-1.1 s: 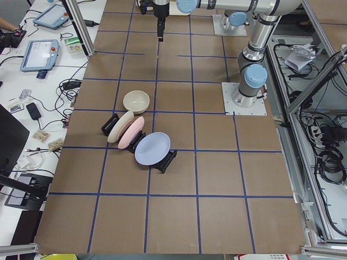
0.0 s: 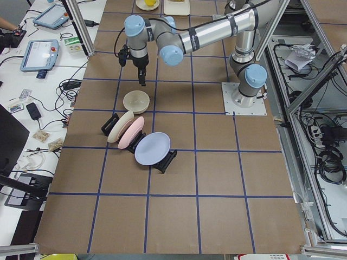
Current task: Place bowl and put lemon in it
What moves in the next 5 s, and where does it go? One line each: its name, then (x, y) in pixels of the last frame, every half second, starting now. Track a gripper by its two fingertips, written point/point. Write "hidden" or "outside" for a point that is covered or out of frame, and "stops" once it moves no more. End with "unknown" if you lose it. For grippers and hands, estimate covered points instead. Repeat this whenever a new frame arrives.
cream bowl: (136, 102) (136, 102) (136, 102) (136, 102) (136, 101) (136, 100) (138, 92) (140, 85) (145, 73) (152, 60) (158, 49)
right gripper: (143, 86)/(143, 82) (141, 95)/(141, 91) (139, 103)/(139, 99) (137, 111)/(137, 108) (137, 111)/(137, 108) (137, 110)/(137, 108) (137, 102)/(137, 100) (138, 94)/(138, 92) (144, 81)/(144, 79) (151, 67)/(151, 65) (157, 55)/(157, 53)

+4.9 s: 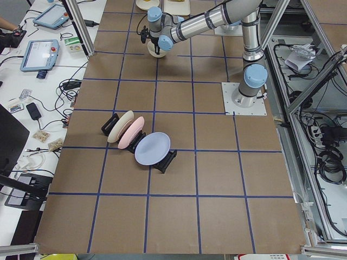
yellow lemon: hidden hidden hidden hidden (154, 39) (157, 46) (159, 49) stops
right gripper: (158, 55)/(158, 53) (153, 55)/(153, 52) (151, 54)/(151, 50) (157, 49)/(157, 46) (160, 46)/(160, 43) (160, 46)/(160, 43) stops
left gripper: outside outside (149, 19)/(150, 15) (151, 32)/(151, 27) (153, 42)/(153, 37) (155, 49)/(156, 44) (156, 52)/(157, 47) (156, 52)/(157, 46) (157, 45)/(158, 40) (159, 34)/(159, 29) (160, 29)/(160, 25)

